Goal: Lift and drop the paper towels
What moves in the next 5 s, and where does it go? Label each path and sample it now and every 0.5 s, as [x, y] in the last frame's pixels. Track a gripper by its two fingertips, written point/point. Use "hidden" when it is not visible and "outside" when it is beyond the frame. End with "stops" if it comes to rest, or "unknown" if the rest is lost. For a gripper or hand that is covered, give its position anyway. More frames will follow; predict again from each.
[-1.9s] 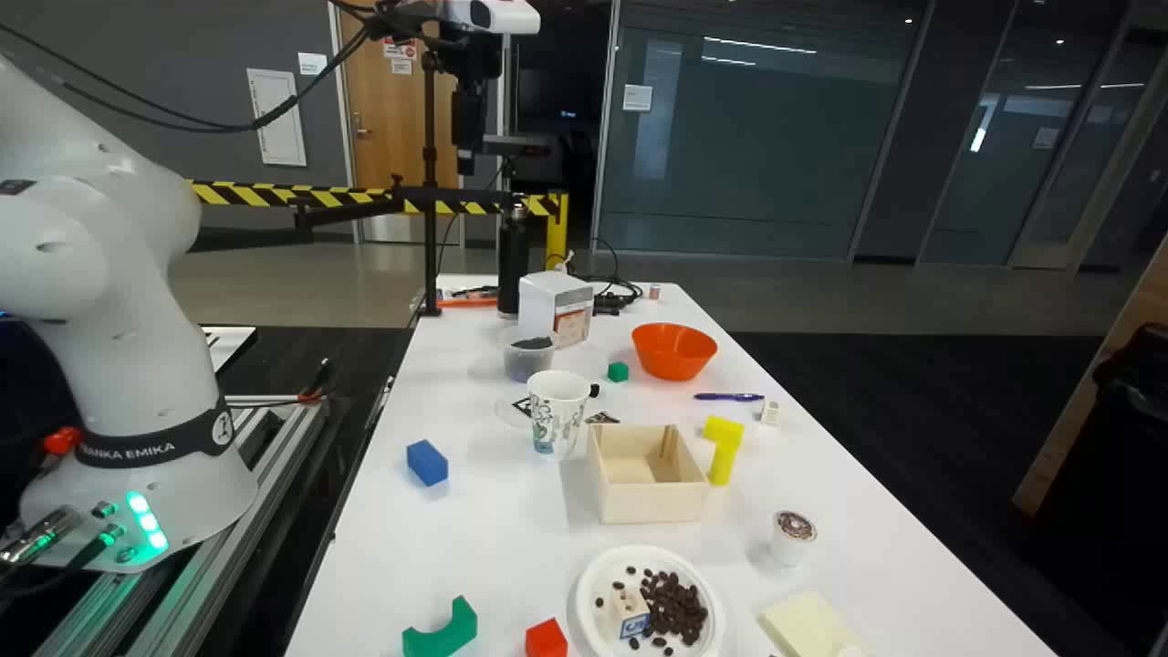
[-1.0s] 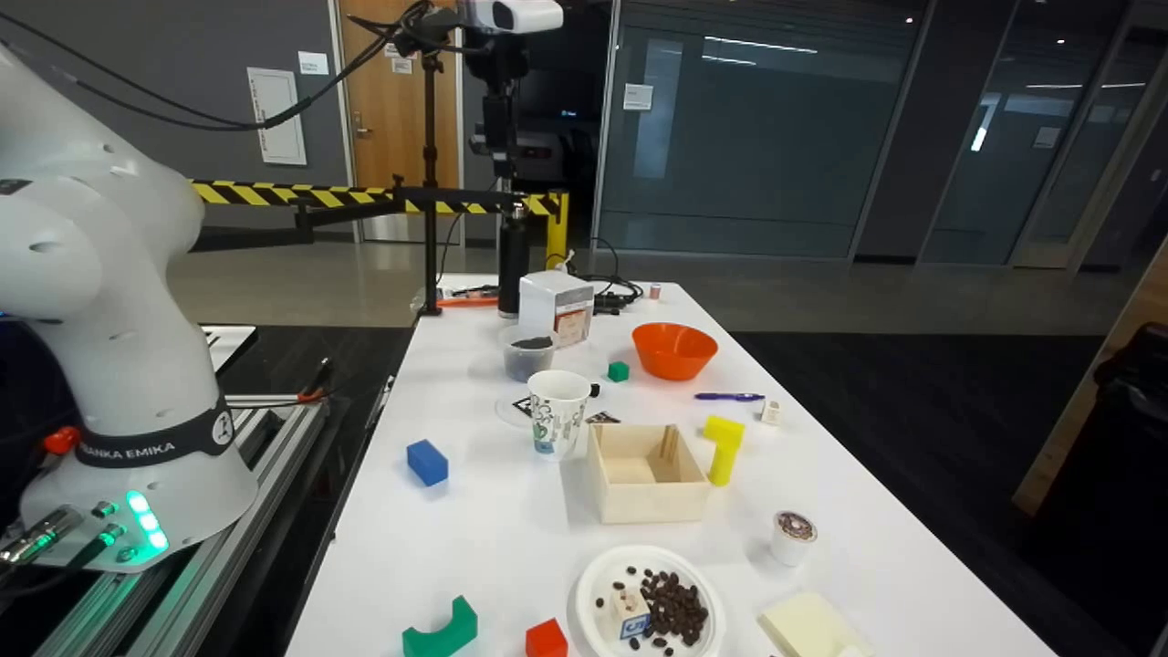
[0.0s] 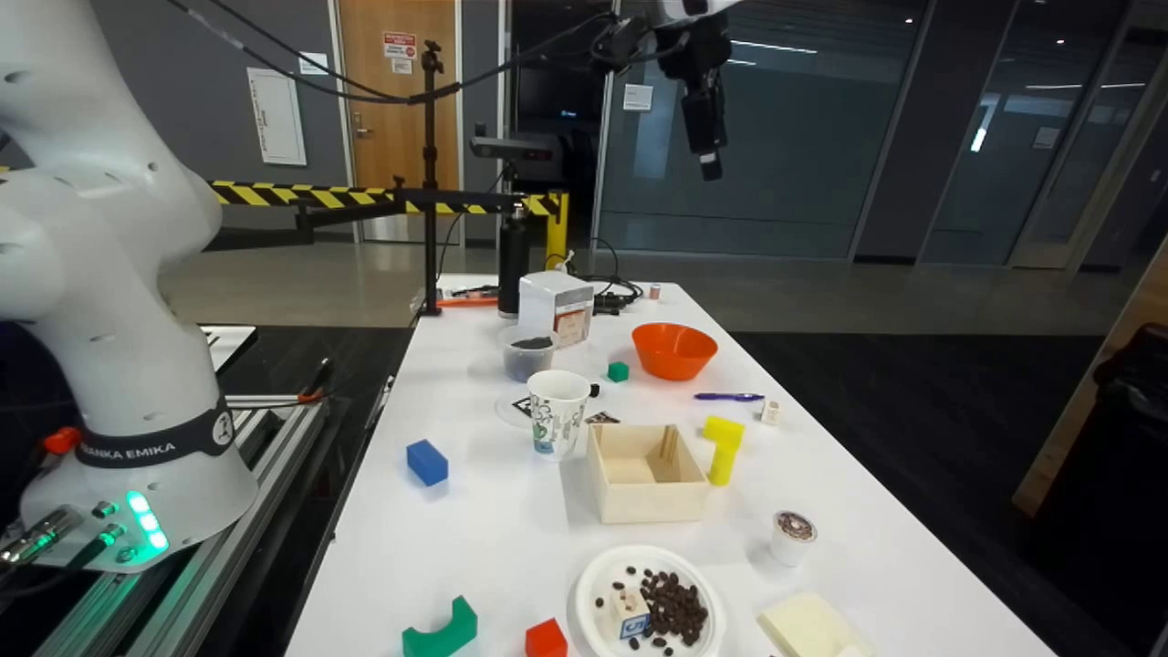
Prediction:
gripper: [716, 177]/[721, 148] [830, 182]/[833, 155] [840, 201]/[841, 177] [904, 296]/[919, 270] [947, 358]/[985, 346] [917, 379]/[969, 410] [889, 436]/[926, 471] [890, 429]/[927, 465] [888, 437]/[925, 471] [873, 571]/[920, 577] [919, 602]/[962, 589]

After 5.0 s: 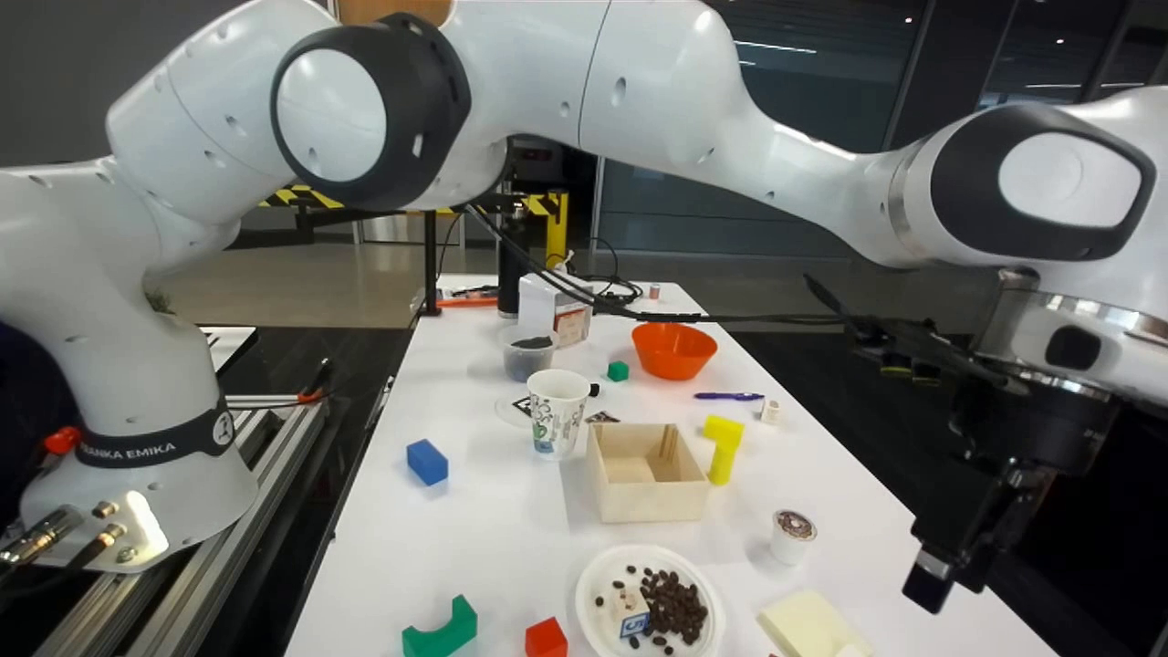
white paper towels: [852, 653] [852, 653] hidden hidden hidden [836, 646] [824, 643] hidden hidden hidden hidden
gripper: [919, 602]/[962, 589] outside/[962, 655] outside outside outside outside outside outside outside outside outside

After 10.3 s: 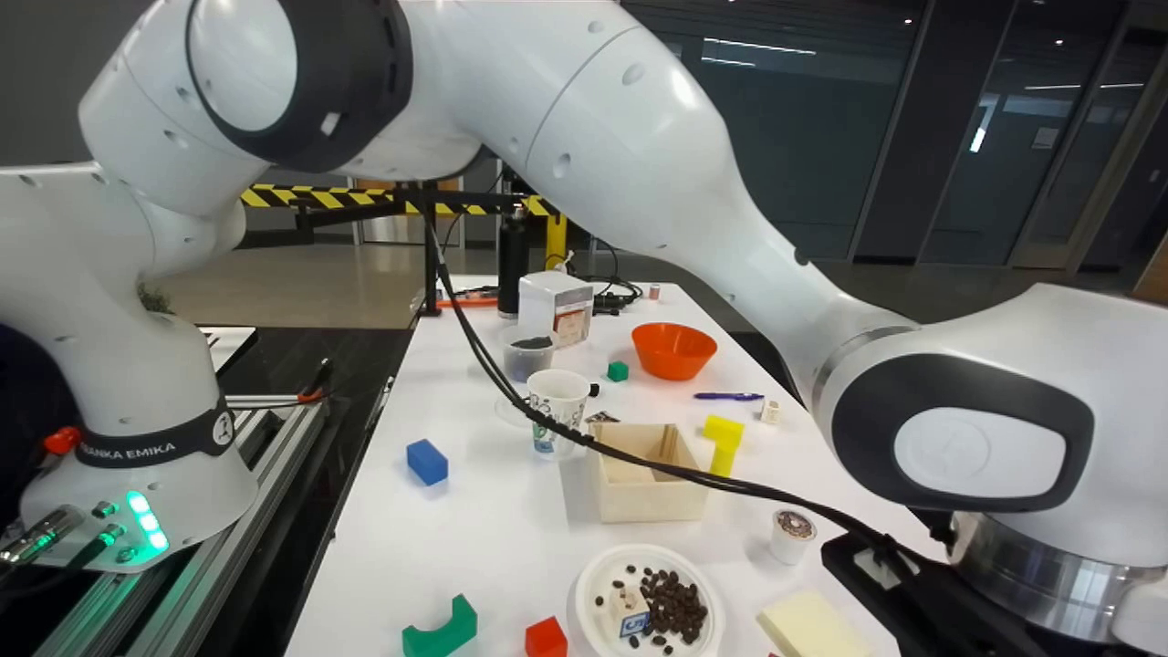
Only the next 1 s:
gripper: outside outside outside/[898, 607]

